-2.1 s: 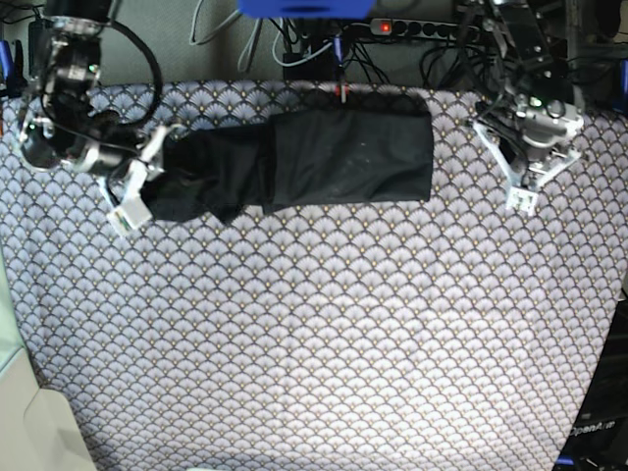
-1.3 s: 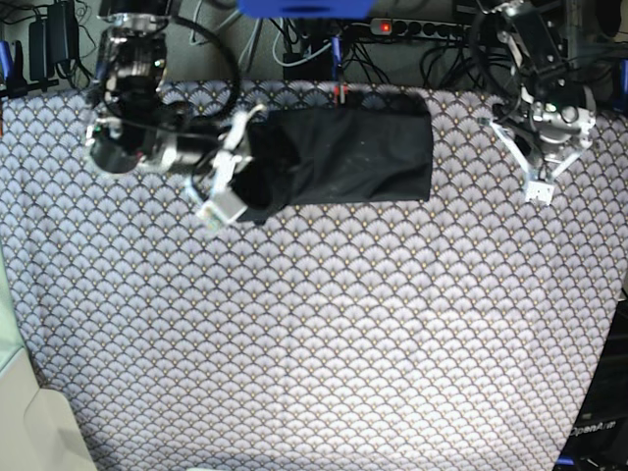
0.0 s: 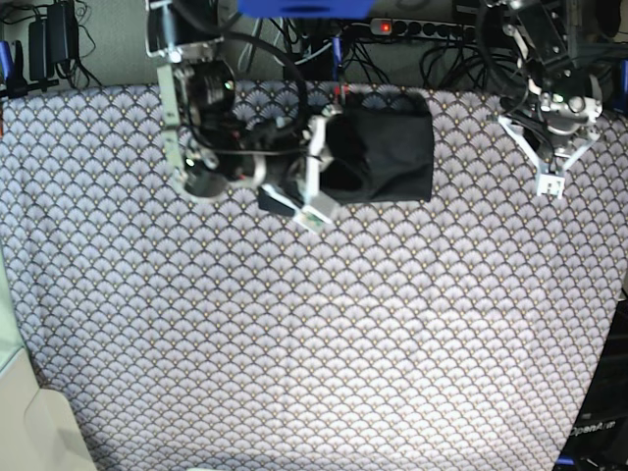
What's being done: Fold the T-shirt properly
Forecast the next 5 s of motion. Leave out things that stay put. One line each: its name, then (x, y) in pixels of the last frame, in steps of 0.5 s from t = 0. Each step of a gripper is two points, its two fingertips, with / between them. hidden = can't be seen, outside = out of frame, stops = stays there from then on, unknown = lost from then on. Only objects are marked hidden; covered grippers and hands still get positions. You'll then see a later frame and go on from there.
robot's left gripper: (533, 152)/(533, 152) (533, 151)/(533, 151) (531, 153)/(531, 153) (532, 157)/(532, 157) (532, 154)/(531, 154) (531, 154)/(531, 154) (536, 156)/(536, 156) (535, 211)/(535, 211) (455, 275)/(454, 275) (394, 205)/(394, 205) (389, 170)/(389, 170)
robot's right gripper: (361, 150)/(358, 153) (389, 152)/(386, 156) (399, 144)/(384, 165) (424, 135)/(412, 162) (407, 139)/(395, 168) (368, 168)/(362, 180) (391, 156)/(387, 164) (381, 152)/(377, 160) (298, 173)/(294, 182) (237, 175)/(231, 182) (233, 176)/(228, 183)

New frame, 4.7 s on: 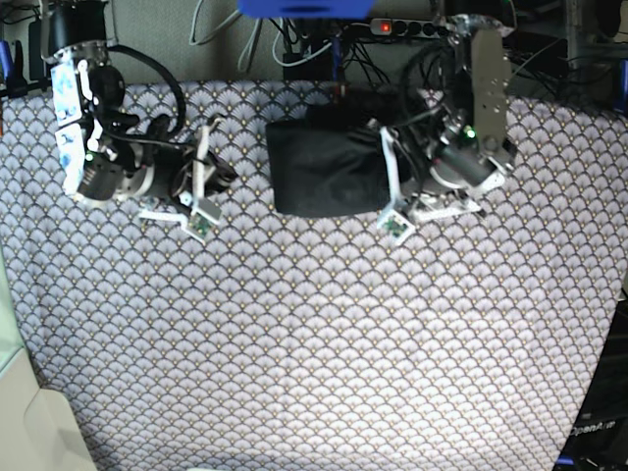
black T-shirt: (353, 160) (354, 159) (354, 160) (354, 160) (354, 161) (350, 168) (347, 173) (340, 178) (330, 185) (319, 193) (319, 195)
robot's left gripper: (397, 183)/(397, 183) (397, 173)/(397, 173) (427, 206)/(427, 206) (460, 129)/(460, 129) (418, 105)/(418, 104) (418, 137)/(418, 137) (417, 151)/(417, 151) (422, 171)/(422, 171) (383, 209)/(383, 209) (336, 225)/(336, 225) (382, 247)/(382, 247)
robot's right gripper: (233, 176)/(228, 183) (232, 176)/(227, 183) (233, 175)/(228, 183) (232, 203)/(226, 210) (238, 202)/(232, 210) (229, 199)/(224, 206) (226, 234)/(221, 241) (280, 200)/(275, 206) (276, 151)/(271, 157) (278, 147)/(273, 153) (252, 167)/(247, 174)

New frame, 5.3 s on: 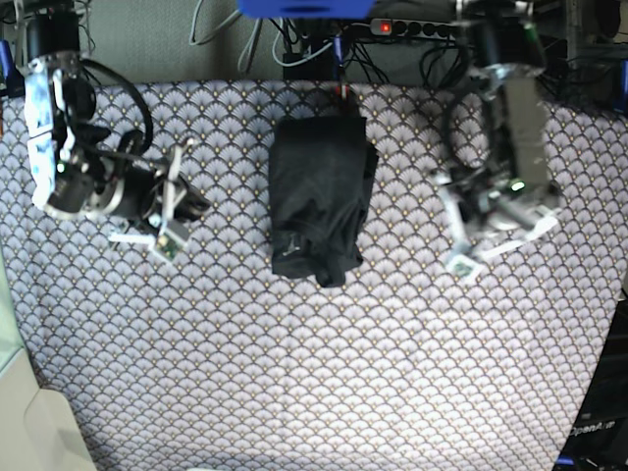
robot's left gripper: (462, 214)/(462, 214) (591, 186)/(591, 186) (523, 223)/(523, 223) (384, 322)/(384, 322) (335, 270)/(335, 270) (324, 248)/(324, 248) (349, 255)/(349, 254) (344, 266)/(344, 266) (353, 308)/(353, 308) (465, 250)/(465, 250) (575, 152)/(575, 152)
robot's right gripper: (208, 204)/(202, 211) (286, 156)/(281, 165) (317, 139)/(312, 147) (319, 125)/(315, 132) (317, 130)/(314, 137) (316, 132)/(312, 138) (306, 136)/(303, 142) (306, 138)/(303, 143) (298, 136)/(295, 142) (299, 146)/(295, 154) (356, 143)/(353, 151)

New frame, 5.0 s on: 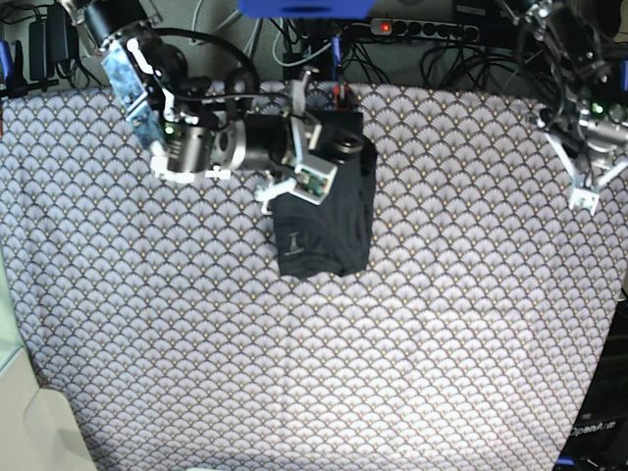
robot's left gripper: (575, 152)/(575, 152) (592, 120)/(592, 120) (593, 117)/(593, 116) (598, 116)/(598, 116) (584, 96)/(584, 96) (565, 80)/(564, 80) (516, 37)/(515, 37) (461, 3)/(461, 3) outside (423, 4)/(423, 4) (448, 18)/(447, 18)
robot's right gripper: (356, 143)/(353, 151) (359, 138)/(355, 144) (356, 138)/(353, 144) (309, 127)/(306, 134) (192, 97)/(190, 98) (146, 47)/(145, 48) (114, 19)/(113, 20) outside outside outside outside

